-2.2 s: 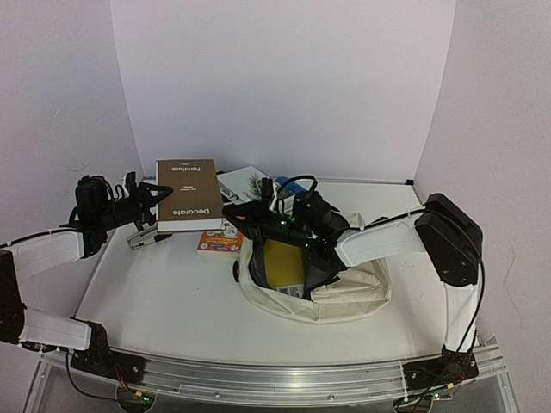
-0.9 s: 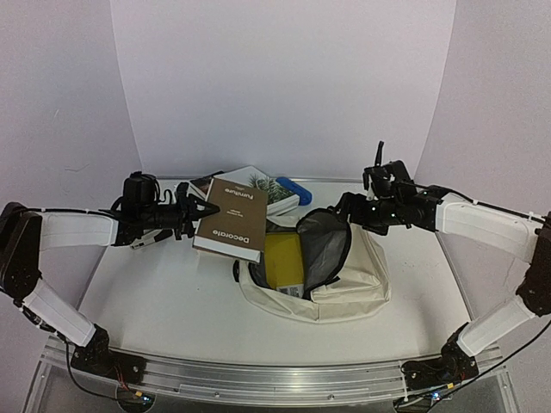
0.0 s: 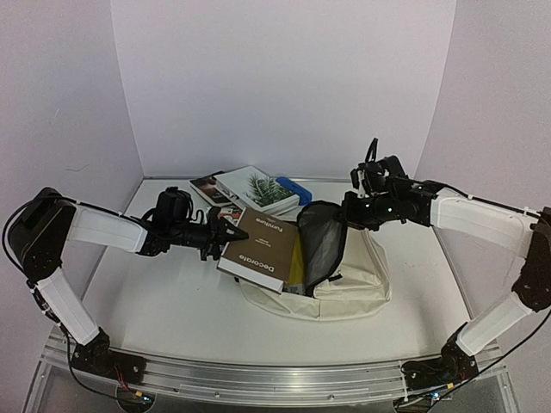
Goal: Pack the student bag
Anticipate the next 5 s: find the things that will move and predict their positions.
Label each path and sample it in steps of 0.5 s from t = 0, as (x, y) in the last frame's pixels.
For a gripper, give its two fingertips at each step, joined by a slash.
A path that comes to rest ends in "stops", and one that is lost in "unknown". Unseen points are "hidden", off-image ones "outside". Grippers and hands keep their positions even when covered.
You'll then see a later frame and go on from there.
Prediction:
brown Decorate Furniture book: (258, 250) (274, 254) (290, 246) (301, 238) (305, 241) (308, 243) (320, 243) hidden hidden hidden hidden
cream backpack: (314, 264) (319, 260) stops
left gripper: (249, 236)/(244, 244) (266, 241)/(261, 248) (282, 236)/(277, 243) (293, 231)/(288, 238) (297, 237)/(292, 244) (294, 237)/(290, 242) (306, 238)/(303, 242) (318, 241)/(314, 245) (317, 239)/(313, 244) (291, 228)/(287, 233) (240, 212)/(229, 220)
right gripper: (337, 213)/(341, 218) (330, 200)/(334, 204) (322, 192)/(326, 196) (318, 189)/(322, 194) (314, 189)/(318, 194) (313, 189)/(316, 194) (312, 189)/(316, 193) (311, 186)/(315, 191) (322, 191)/(325, 196) (343, 208)/(346, 213) (354, 212)/(359, 220)

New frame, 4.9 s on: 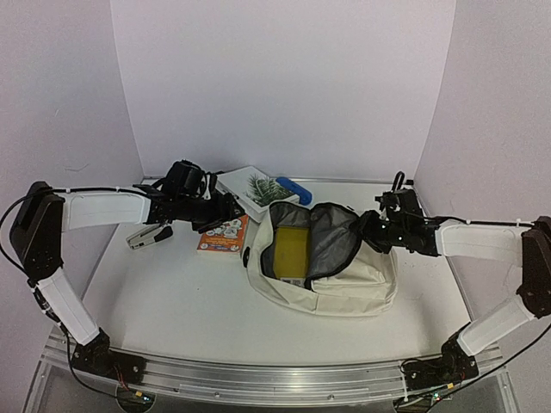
left gripper: (245, 212)/(239, 217) (224, 212)/(202, 227) (219, 220)/(197, 236) (217, 220)/(197, 235) (217, 227)/(200, 239) (215, 230)/(201, 239) (208, 232)/(198, 242) (207, 232)/(196, 243) (208, 237)/(196, 249) (210, 243)/(196, 257) (209, 231)/(191, 252)
right gripper: (352, 225)/(356, 231) (360, 176)/(370, 193) (268, 202)/(279, 215) (219, 224)/(234, 234) (228, 238)/(239, 248) (228, 242)/(240, 250) (229, 239)/(238, 249) (227, 237)/(238, 247) (227, 240)/(236, 248) (226, 244)/(233, 250) (225, 241)/(230, 246)

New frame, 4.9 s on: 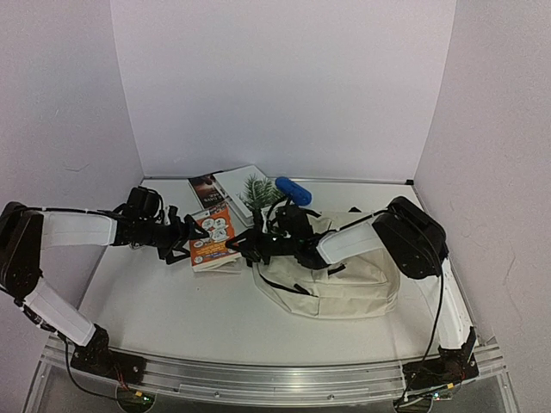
orange paperback book: (213, 237) (205, 209) (203, 195) (205, 193) (187, 208) (177, 216) (176, 218) (177, 219) (204, 226) (259, 222) (279, 230)
left gripper: (210, 236)/(192, 256) (202, 203)/(183, 227) (202, 189)/(182, 213) (202, 188)/(193, 200) (185, 202)/(181, 209) (175, 211)/(171, 216) (174, 213)/(170, 218) (175, 214)/(171, 219) (202, 219)/(198, 224) (256, 215)/(252, 220) (277, 223)/(272, 229)
right gripper: (226, 244)/(231, 250) (222, 219)/(226, 224) (222, 207)/(226, 212) (225, 204)/(229, 209) (243, 202)/(253, 215) (245, 241)/(257, 263) (244, 270)/(257, 291) (254, 275)/(262, 286) (278, 255)/(282, 259) (311, 251)/(315, 257) (316, 247)/(320, 252)

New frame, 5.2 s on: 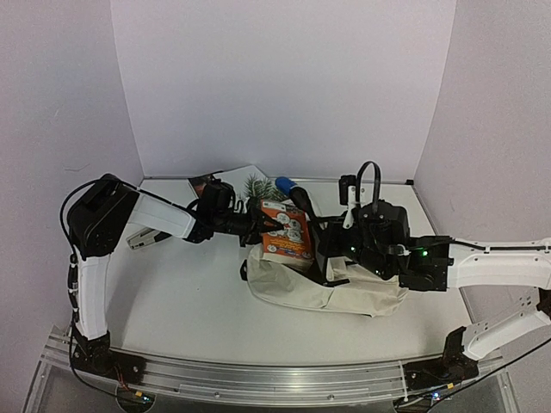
orange paperback book: (287, 234) (289, 245) (291, 250) (294, 253) (297, 256) (297, 256) (297, 256) (297, 256) (297, 256) (298, 256) (306, 257)
left gripper: (284, 227)/(279, 233) (288, 239)/(282, 244) (289, 245)/(281, 251) (289, 246)/(278, 254) (290, 247)/(275, 257) (284, 248)/(271, 255) (291, 249)/(281, 254) (286, 247)/(275, 252) (287, 251)/(276, 256) (286, 255)/(275, 260) (297, 256)/(287, 260)
right gripper: (318, 245)/(321, 250) (320, 243)/(324, 248) (319, 238)/(322, 243) (314, 235)/(317, 240) (309, 232)/(312, 237) stops

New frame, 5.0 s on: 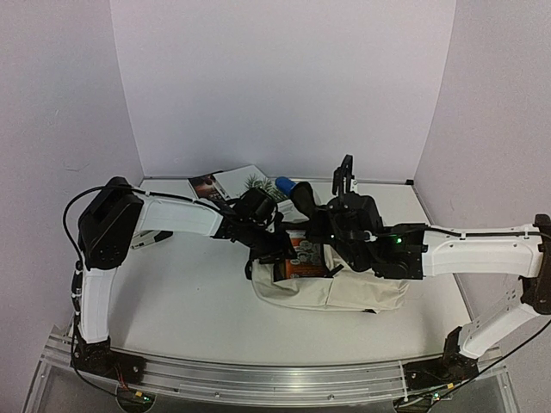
orange paperback book: (306, 257) (306, 257) (306, 257) (306, 257) (304, 258) (289, 267) (282, 272) (282, 273) (282, 274) (282, 272) (284, 269)
cream backpack: (327, 257) (327, 257) (327, 257) (327, 257) (325, 260) (314, 269) (308, 273) stops
yellow book: (298, 262) (298, 262) (298, 262) (298, 262) (296, 263) (283, 272) (277, 277) stops
left gripper: (297, 256)/(287, 260) (285, 241)/(277, 246) (280, 255)/(272, 259) (277, 262)/(272, 269) (256, 261)/(253, 264) (234, 272)/(227, 278) (228, 263)/(209, 274) (228, 242)/(203, 256) (231, 231)/(205, 247) (237, 231)/(212, 246) (247, 236)/(229, 246)
right gripper: (306, 231)/(309, 237) (306, 231)/(309, 237) (306, 231)/(309, 237) (306, 231)/(309, 237) (326, 235)/(330, 240) (341, 254)/(343, 261) (345, 245)/(347, 261) (316, 234)/(322, 254) (283, 246)/(290, 260) (300, 248)/(305, 256) (322, 245)/(326, 250)

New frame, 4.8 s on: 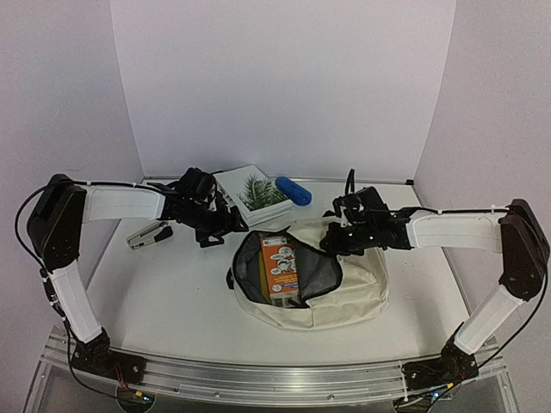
orange paperback book: (283, 270) (285, 268) (284, 258) (283, 257) (282, 259) stops
cream backpack: (309, 273) (311, 271) (308, 259) (307, 258) (307, 261) stops
yellow book: (278, 275) (280, 273) (279, 264) (278, 262) (277, 264) stops
left gripper: (249, 229)/(224, 243) (245, 246)/(237, 251) (231, 229)/(227, 232) (225, 235)/(222, 238) (227, 231)/(217, 238) (231, 223)/(212, 233) (234, 214)/(215, 226) (237, 204)/(225, 215) (239, 195)/(233, 206) (236, 198)/(232, 206) (233, 200)/(230, 206)
right gripper: (320, 244)/(325, 250) (325, 247)/(329, 251) (336, 235)/(339, 240) (337, 237)/(340, 242) (326, 230)/(332, 240) (312, 221)/(323, 235) (306, 214)/(318, 230) (307, 209)/(318, 225) stops

